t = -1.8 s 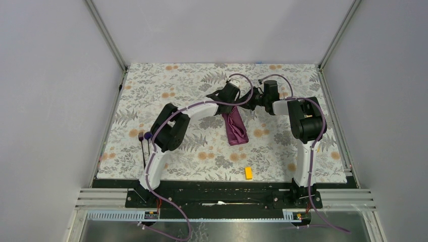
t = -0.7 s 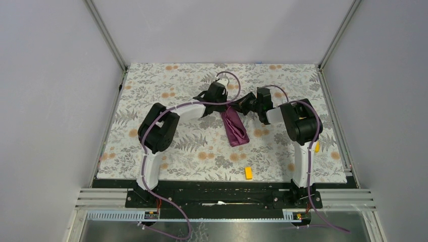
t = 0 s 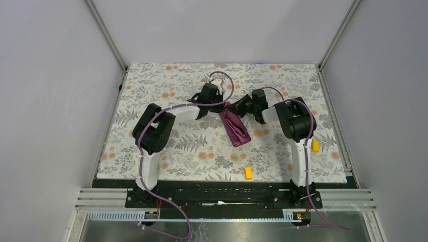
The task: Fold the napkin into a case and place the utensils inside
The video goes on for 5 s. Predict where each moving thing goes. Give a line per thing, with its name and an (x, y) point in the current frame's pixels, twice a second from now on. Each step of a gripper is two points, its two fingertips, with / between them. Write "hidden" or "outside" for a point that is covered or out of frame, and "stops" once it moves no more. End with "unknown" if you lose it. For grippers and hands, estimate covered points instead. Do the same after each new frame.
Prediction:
robot's left gripper: (224, 107)/(224, 107) (221, 108)/(221, 108) (221, 109)/(221, 109) (221, 106)/(221, 106) (218, 109)/(218, 109) (218, 109)/(218, 109) (217, 109)/(217, 109) (218, 109)/(218, 109) (215, 109)/(215, 109) (214, 108)/(214, 108) (210, 111)/(210, 111)
robot's right gripper: (226, 107)/(226, 107) (223, 105)/(225, 108) (223, 107)/(223, 107) (218, 109)/(219, 110) (222, 105)/(226, 108) (224, 106)/(227, 108) (219, 110)/(221, 111) (218, 112)/(218, 112) (218, 110)/(219, 111) (213, 114)/(213, 114) (215, 113)/(217, 114)

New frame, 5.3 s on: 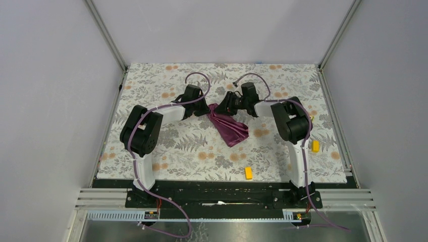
purple cloth napkin: (228, 125) (228, 125) (227, 124) (227, 124) (228, 125) (228, 125) (227, 125) (226, 125) (225, 126) (221, 130) (220, 130)
robot's left gripper: (210, 111)/(210, 111) (210, 111)/(210, 111) (212, 109)/(212, 109) (210, 109)/(210, 109) (210, 109)/(210, 109) (211, 110)/(211, 110) (208, 113)/(212, 111) (200, 112)/(205, 109) (205, 120)/(207, 118) (203, 118)/(208, 116) (206, 139)/(212, 136)
robot's right gripper: (214, 111)/(217, 112) (212, 112)/(212, 112) (209, 111)/(210, 112) (209, 111)/(209, 111) (212, 111)/(214, 113) (211, 111)/(211, 111) (209, 112)/(209, 112) (213, 109)/(214, 110) (214, 117)/(214, 117) (213, 120)/(214, 120) (224, 129)/(234, 123)

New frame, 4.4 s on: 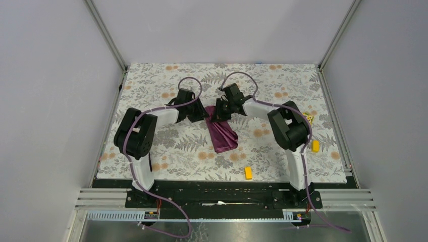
purple cloth napkin: (221, 130) (220, 130) (220, 131) (220, 131) (219, 131) (217, 131) (216, 130) (214, 128) stops
robot's left gripper: (204, 118)/(209, 115) (205, 134)/(211, 131) (209, 142)/(215, 138) (211, 143)/(215, 139) (212, 144)/(216, 140) (216, 145)/(216, 144) (217, 144)/(217, 144) (218, 144)/(218, 144) (207, 145)/(210, 143) (206, 113)/(206, 113) (207, 113)/(207, 113)
robot's right gripper: (212, 121)/(212, 121) (223, 125)/(233, 121) (222, 137)/(233, 128) (222, 137)/(230, 129) (226, 133)/(227, 132) (222, 130)/(222, 130) (218, 136)/(218, 136) (216, 139)/(216, 139) (212, 135)/(212, 135) stops

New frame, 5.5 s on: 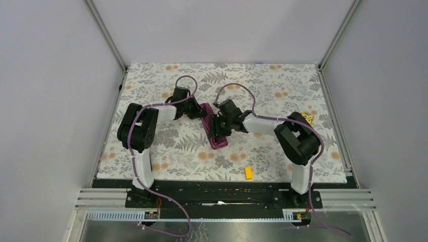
purple cloth napkin: (213, 126) (213, 126) (213, 126) (213, 126) (213, 127) (213, 127) (214, 127) (213, 126) (211, 127) (196, 139) (202, 138)
robot's left gripper: (206, 114)/(206, 114) (206, 114)/(206, 114) (206, 114)/(206, 114) (206, 114)/(206, 114) (206, 114)/(206, 114) (207, 114)/(207, 114) (208, 111)/(208, 111) (206, 112)/(207, 112) (188, 90)/(188, 90) (177, 86)/(178, 85) (184, 100)/(185, 100)
robot's right gripper: (209, 137)/(216, 136) (207, 123)/(215, 123) (210, 135)/(211, 136) (207, 132)/(210, 133) (209, 139)/(212, 139) (209, 144)/(217, 142) (208, 132)/(216, 126) (206, 139)/(215, 132) (213, 132)/(213, 132) (194, 136)/(194, 136) (209, 143)/(209, 143)

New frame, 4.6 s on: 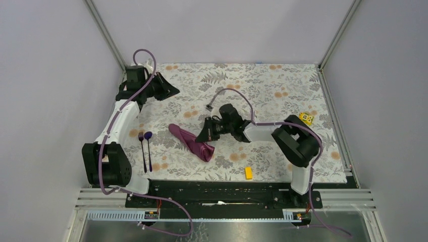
purple cloth napkin: (192, 142) (205, 137) (209, 136) (209, 135) (210, 134) (212, 132) (213, 130) (216, 129) (219, 124) (222, 119) (226, 112)
robot's left gripper: (178, 91)/(179, 91) (189, 104)/(189, 104) (201, 119)/(201, 119) (200, 120)/(202, 119) (192, 120)/(195, 117) (190, 122)/(195, 118) (194, 119)/(199, 115) (191, 115)/(199, 111) (179, 122)/(187, 117) (177, 128)/(184, 122) (178, 123)/(185, 118)
robot's right gripper: (196, 141)/(196, 141) (214, 140)/(215, 140) (214, 130)/(221, 128) (229, 146)/(235, 145) (217, 132)/(226, 131) (225, 131)/(232, 132) (214, 138)/(221, 137) (229, 138)/(235, 139) (212, 138)/(226, 131) (216, 132)/(230, 129) (225, 112)/(240, 111)

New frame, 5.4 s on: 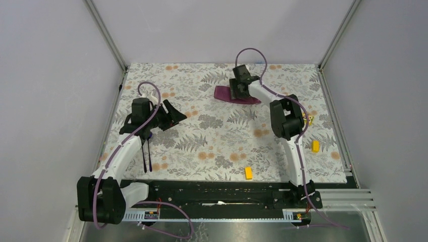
purple cloth napkin: (237, 96) (245, 92) stops
purple spoon: (148, 151) (148, 151) (148, 151) (148, 151) (148, 151) (148, 151) (150, 151) (170, 140) (198, 133) (212, 144) (211, 146)
robot's left gripper: (179, 122)/(186, 116) (179, 120)/(187, 115) (178, 121)/(186, 116) (162, 126)/(172, 118) (142, 139)/(151, 129) (142, 147)/(148, 144) (147, 146)/(150, 144) (165, 136)/(165, 136) (210, 127)/(210, 127) (217, 139)/(217, 139) (216, 141)/(216, 141)
robot's right gripper: (237, 97)/(250, 95) (245, 92)/(259, 89) (264, 89)/(272, 90) (265, 96)/(273, 97) (256, 81)/(270, 83) (253, 79)/(267, 82) (253, 79)/(266, 81) (251, 83)/(265, 84) (222, 112)/(226, 103) (224, 120)/(223, 110) (225, 121)/(225, 110)

